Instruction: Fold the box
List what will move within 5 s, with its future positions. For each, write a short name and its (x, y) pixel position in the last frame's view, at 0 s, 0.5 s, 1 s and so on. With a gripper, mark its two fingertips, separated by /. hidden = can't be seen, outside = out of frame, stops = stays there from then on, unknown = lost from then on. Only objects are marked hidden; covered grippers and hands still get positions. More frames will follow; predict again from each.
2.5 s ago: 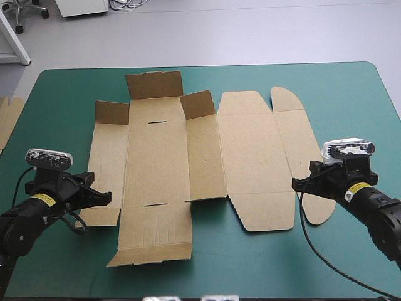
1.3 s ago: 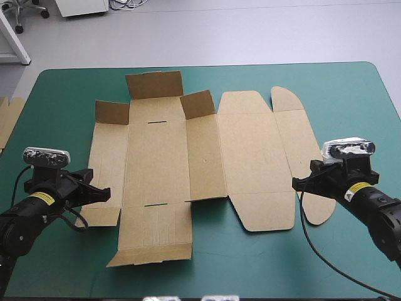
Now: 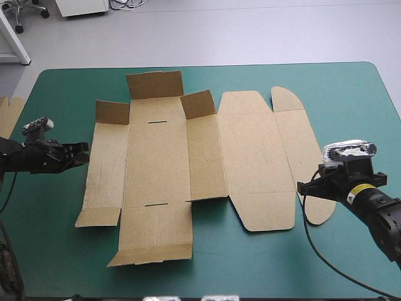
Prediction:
brown cardboard box: (200, 163) (200, 163) (200, 163) (200, 163) (200, 163) (200, 163) (200, 163) (204, 163) (205, 161) (199, 156) (197, 171)
left gripper: (87, 147)/(89, 157) (98, 152)/(90, 160) (95, 152)/(84, 165) (91, 155)/(81, 169) (94, 165)/(84, 177) (98, 169)/(89, 181) (106, 164)/(98, 177) (124, 166)/(114, 177) (120, 163)/(116, 166) (114, 149)/(112, 152) (121, 148)/(119, 149)

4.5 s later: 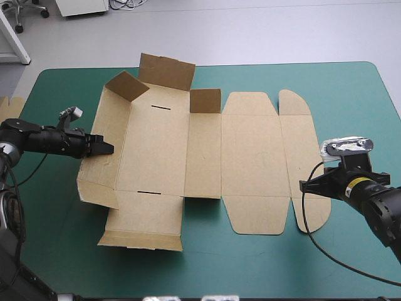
brown cardboard box: (199, 156) (197, 171) (195, 187) (197, 191) (178, 184) (174, 193) (176, 207) (177, 210) (179, 211) (182, 212) (179, 209)
left gripper: (114, 149)/(112, 152) (122, 148)/(119, 149) (129, 146)/(126, 147) (145, 151)/(142, 150) (143, 141)/(140, 138) (147, 151)/(144, 147) (153, 169)/(151, 164) (156, 173)/(154, 169) (160, 177)/(158, 172) (164, 181)/(162, 177) (161, 177)/(159, 172)
right gripper: (325, 171)/(328, 169) (325, 172)/(328, 170) (325, 173)/(328, 171) (325, 174)/(328, 171) (324, 174)/(327, 171) (324, 174)/(327, 171) (323, 174)/(327, 171) (322, 162)/(325, 159) (310, 152)/(313, 149) (305, 148)/(307, 145) (301, 146)/(303, 143)

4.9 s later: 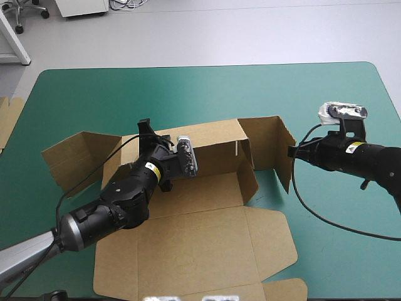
right gripper: (302, 147)/(305, 144) (297, 143)/(300, 140) (292, 129)/(293, 126) (286, 115)/(287, 112) (272, 108)/(273, 104) (260, 116)/(262, 112) (262, 123)/(264, 120) (264, 135)/(265, 131) (261, 143)/(262, 140) (257, 153)/(257, 149) (249, 164)/(249, 160)

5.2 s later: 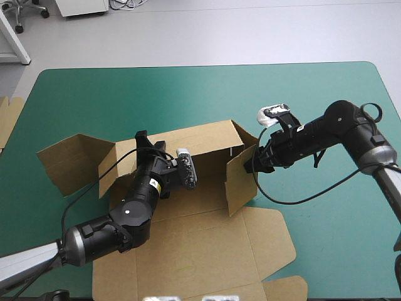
brown cardboard box: (174, 211) (174, 211) (174, 211) (174, 210) (175, 208) (172, 202) (172, 201) (170, 200) (169, 199) stops
left gripper: (159, 181)/(158, 176) (159, 181)/(158, 176) (158, 180)/(157, 176) (157, 180)/(156, 176) (157, 177)/(156, 172) (152, 170)/(150, 166) (152, 169)/(150, 165) (150, 169)/(148, 165) (149, 169)/(147, 165) stops
right gripper: (245, 169)/(244, 164) (237, 174)/(236, 170) (231, 178)/(229, 174) (224, 181)/(223, 178) (223, 175)/(221, 171) (224, 167)/(222, 164) (221, 162)/(220, 158) (215, 156)/(223, 155) (213, 152)/(225, 151) (208, 153)/(223, 150) (203, 153)/(221, 148)

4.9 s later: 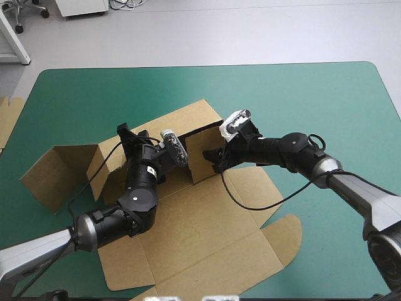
brown cardboard box: (166, 198) (166, 198) (163, 198) (163, 199) (164, 201) (165, 202) (168, 201) (190, 195) (209, 193) (216, 190) (214, 188)
left gripper: (146, 169)/(144, 165) (146, 169)/(144, 165) (143, 170)/(142, 166) (147, 173)/(141, 162) (155, 176)/(140, 155) (161, 174)/(139, 149) (129, 160)/(96, 141) (90, 146)/(49, 133) (84, 141)/(44, 130) (87, 140)/(46, 129) (87, 140)/(47, 129)
right gripper: (203, 154)/(221, 149) (201, 149)/(220, 146) (209, 140)/(217, 140) (208, 139)/(213, 139) (207, 140)/(212, 139) (206, 141)/(211, 140) (210, 141)/(215, 140) (236, 136)/(240, 135) (250, 129)/(255, 128) (252, 123)/(257, 122) (245, 121)/(252, 119)

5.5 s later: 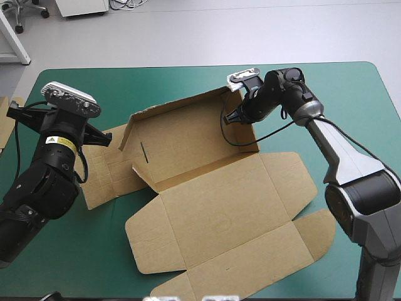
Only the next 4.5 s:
brown cardboard box: (212, 187) (210, 187) (204, 184) (204, 184) (204, 184) (204, 184) (203, 182) (203, 181) (209, 167) (219, 146)
left gripper: (88, 140)/(48, 129) (88, 140)/(48, 129) (88, 140)/(48, 129) (88, 140)/(48, 129) (88, 140)/(48, 129) (88, 140)/(49, 128) (78, 128)/(53, 121) (68, 116)/(58, 114) (71, 111)/(67, 109) (81, 109)/(78, 104)
right gripper: (239, 119)/(246, 117) (230, 115)/(244, 111) (229, 106)/(244, 103) (224, 114)/(238, 109) (227, 128)/(240, 120) (233, 125)/(238, 123) (235, 123)/(239, 120) (236, 121)/(241, 118) (250, 111)/(255, 109) (271, 98)/(275, 97)

